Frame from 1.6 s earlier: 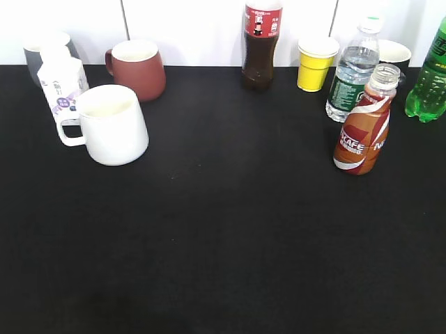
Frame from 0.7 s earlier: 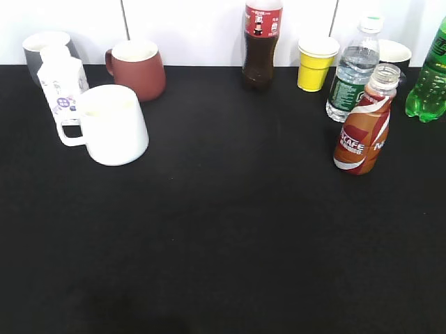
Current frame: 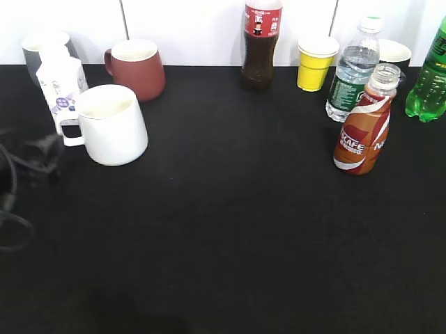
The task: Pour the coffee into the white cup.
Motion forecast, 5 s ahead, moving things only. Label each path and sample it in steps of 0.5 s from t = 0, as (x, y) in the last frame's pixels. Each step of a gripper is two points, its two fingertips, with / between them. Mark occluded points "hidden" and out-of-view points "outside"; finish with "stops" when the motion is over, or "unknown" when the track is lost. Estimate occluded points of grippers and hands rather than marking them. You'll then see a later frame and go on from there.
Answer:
white cup: (109, 125) (109, 125) (109, 125) (125, 129) (172, 136) (204, 133) (204, 132) (203, 131) (203, 131) (203, 131) (239, 145)
Nescafe coffee bottle: (365, 122) (365, 122) (365, 122) (365, 122) (365, 122) (365, 122) (365, 122) (365, 122) (367, 118) (364, 115) (371, 86)
robot's left gripper: (18, 139)/(57, 140) (32, 140)/(63, 142) (41, 127)/(71, 129) (72, 116)/(76, 116) (184, 85)/(187, 87) (185, 92)/(188, 94) (185, 92)/(187, 94) (185, 92)/(187, 94) (185, 92)/(187, 94) (185, 92)/(187, 94) (194, 101)/(197, 103)
robot's right gripper: outside outside outside outside outside outside (402, 155)/(441, 153) (377, 151)/(415, 147) (347, 148)/(380, 138) (323, 140)/(351, 126) (323, 131)/(346, 121)

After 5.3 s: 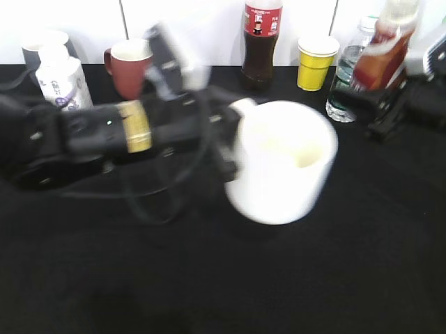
white cup: (281, 161) (324, 138) (333, 142) (334, 143) (330, 147) (330, 146) (315, 142) (247, 132) (179, 122) (157, 119) (157, 119)
Nescafe coffee bottle: (381, 56) (398, 39) (396, 46) (397, 46) (396, 48) (398, 41) (400, 35) (401, 35) (402, 36) (399, 43) (382, 79)
robot's left gripper: (263, 107)/(266, 111) (298, 87)/(302, 90) (308, 91)/(312, 94) (308, 91)/(312, 94) (304, 97)/(308, 99) (303, 98)/(307, 101) (307, 85)/(311, 88) (182, 96)/(184, 98) (129, 97)/(132, 98) (111, 117)/(126, 120) (67, 78)/(86, 82)
robot's right gripper: (337, 91)/(362, 69) (354, 61)/(377, 15) (361, 56)/(377, 8) (367, 50)/(381, 3) (368, 49)/(381, 3) (372, 37)/outside (355, 50)/(377, 0) (355, 45)/(383, 35) (355, 45)/(383, 35) (355, 44)/(383, 35) (338, 115)/(364, 106)

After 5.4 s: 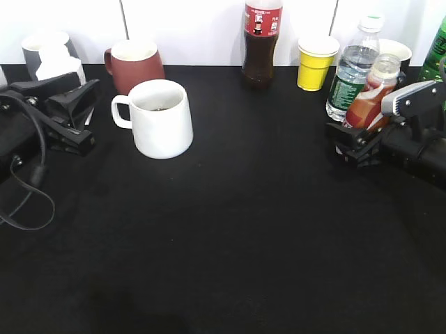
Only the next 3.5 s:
robot's left gripper: (77, 81)/(95, 86) (74, 121)/(93, 125) (21, 81)/(45, 81) outside outside outside outside outside
robot's right gripper: (329, 129)/(359, 116) (366, 160)/(405, 151) (435, 109)/outside outside stops

